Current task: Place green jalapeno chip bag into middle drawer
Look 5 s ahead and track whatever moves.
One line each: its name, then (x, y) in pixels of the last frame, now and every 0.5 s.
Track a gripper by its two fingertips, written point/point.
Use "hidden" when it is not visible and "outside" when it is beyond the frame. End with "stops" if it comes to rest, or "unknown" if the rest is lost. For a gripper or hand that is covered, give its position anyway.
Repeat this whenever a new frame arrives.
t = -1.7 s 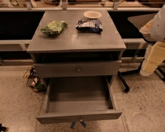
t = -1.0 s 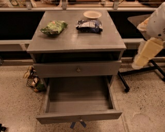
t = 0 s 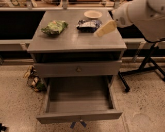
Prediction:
green jalapeno chip bag: (54, 28) (54, 28) (54, 28) (54, 28) (54, 28) (54, 28) (54, 28) (54, 27) (55, 26) (57, 27) (60, 29)
robot gripper with yellow fingers: (96, 35)/(112, 12) (88, 28)/(106, 6) (76, 32)/(93, 12) (67, 37)/(83, 18) (61, 37)/(76, 18) (56, 36)/(71, 16) (53, 36)/(67, 18) (53, 34)/(62, 22) (57, 30)/(61, 24) (62, 29)/(63, 26) (66, 30)/(68, 27)

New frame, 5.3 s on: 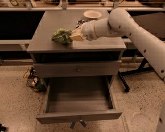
green jalapeno chip bag: (62, 36) (66, 42) (68, 46) (69, 58) (72, 84) (74, 87) (77, 91) (78, 90) (77, 90) (77, 89) (76, 91)
robot gripper with yellow fingers: (70, 37)/(71, 34) (75, 43)/(76, 40) (78, 48)/(78, 45) (77, 59)/(78, 56) (77, 75)/(77, 72) (79, 80)/(78, 77) (80, 86)/(80, 83) (81, 85)/(81, 82) (81, 85)/(80, 83) (80, 86)/(80, 84) (79, 87)/(79, 85)

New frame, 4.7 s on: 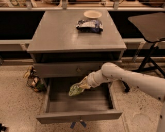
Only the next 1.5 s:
green jalapeno chip bag: (76, 89) (76, 92) (76, 96) (77, 102)
robot gripper with yellow fingers: (80, 86)/(80, 84) (79, 88)/(79, 86) (79, 92)/(82, 84) (80, 96)/(86, 81)

